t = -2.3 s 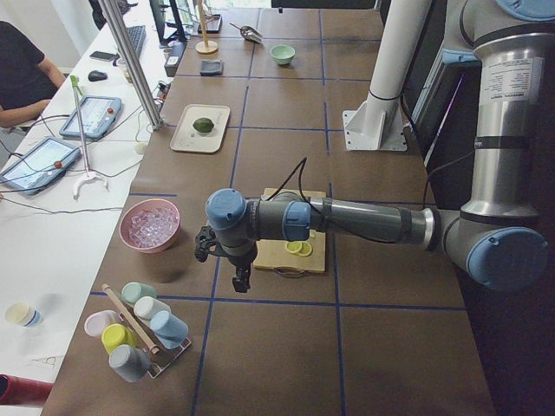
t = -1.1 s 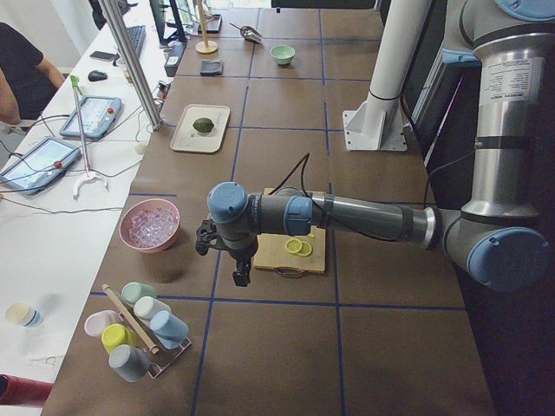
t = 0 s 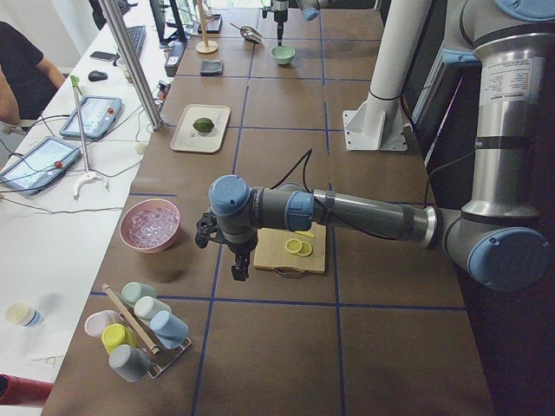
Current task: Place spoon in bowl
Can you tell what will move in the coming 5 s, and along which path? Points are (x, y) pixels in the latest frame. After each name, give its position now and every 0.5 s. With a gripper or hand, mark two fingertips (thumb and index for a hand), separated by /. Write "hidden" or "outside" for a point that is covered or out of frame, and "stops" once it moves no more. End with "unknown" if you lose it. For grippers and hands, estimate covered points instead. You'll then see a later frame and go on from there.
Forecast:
green bowl: (283, 55) (279, 60) (275, 66) (271, 73) (270, 90) (268, 107) (267, 119) stops
robot's left gripper: (245, 276)/(252, 247) (244, 274)/(251, 245) (243, 273)/(251, 244) (244, 274)/(253, 246) (242, 277)/(253, 248) (243, 275)/(253, 246) (244, 272)/(254, 244) (250, 260)/(257, 231) (260, 217)/(267, 194) (268, 206)/(276, 188) (272, 209)/(281, 192)
robot's right gripper: (280, 48)/(280, 42) (282, 54)/(282, 51) (279, 55)/(279, 55) (274, 76)/(275, 75) (274, 105)/(274, 105) (271, 113)/(272, 112) (270, 115)/(271, 115) (264, 100)/(268, 96) (247, 42)/(255, 41) (248, 26)/(253, 25) (249, 30)/(253, 26)

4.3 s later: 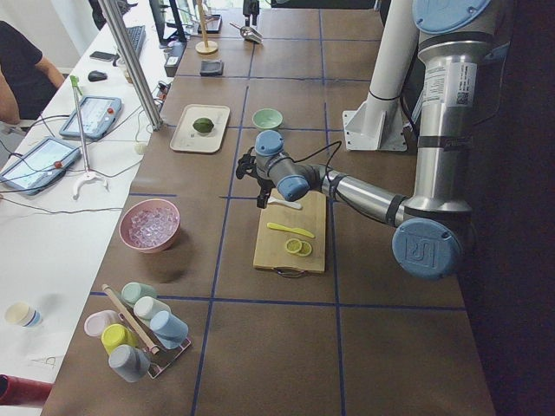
white spoon: (282, 202) (282, 202) (282, 202) (282, 202) (281, 200) (280, 196) (279, 192) (279, 165) (278, 138) (277, 116) (277, 120)
person's hand: outside outside (59, 72)/(67, 76) (58, 73)/(65, 78) outside outside outside outside outside (55, 85)/(62, 86) (55, 82)/(62, 83)
robot's left gripper: (264, 208)/(272, 188) (271, 208)/(280, 190) (273, 210)/(282, 193) (274, 212)/(283, 196) (276, 209)/(284, 196) (278, 208)/(283, 199) (278, 196)/(280, 193) (275, 151)/(276, 149) (277, 121)/(278, 119) stops

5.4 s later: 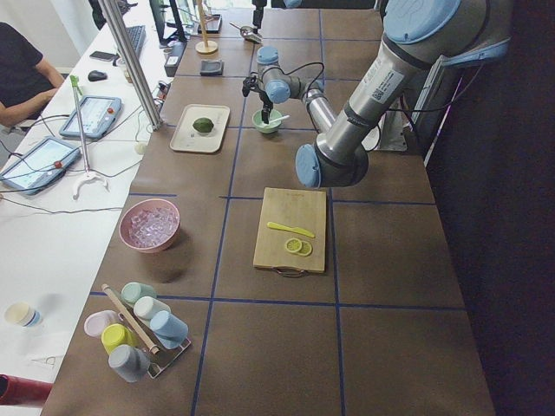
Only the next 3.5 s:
robot's left gripper: (267, 125)/(271, 112) (254, 155)/(258, 140) (238, 206)/(248, 188) (239, 267)/(249, 242) (255, 291)/(261, 261) stops
robot's right gripper: (256, 36)/(259, 31) (263, 33)/(265, 28) (268, 24)/(270, 18) (275, 16)/(276, 9) (279, 16)/(281, 9) stops

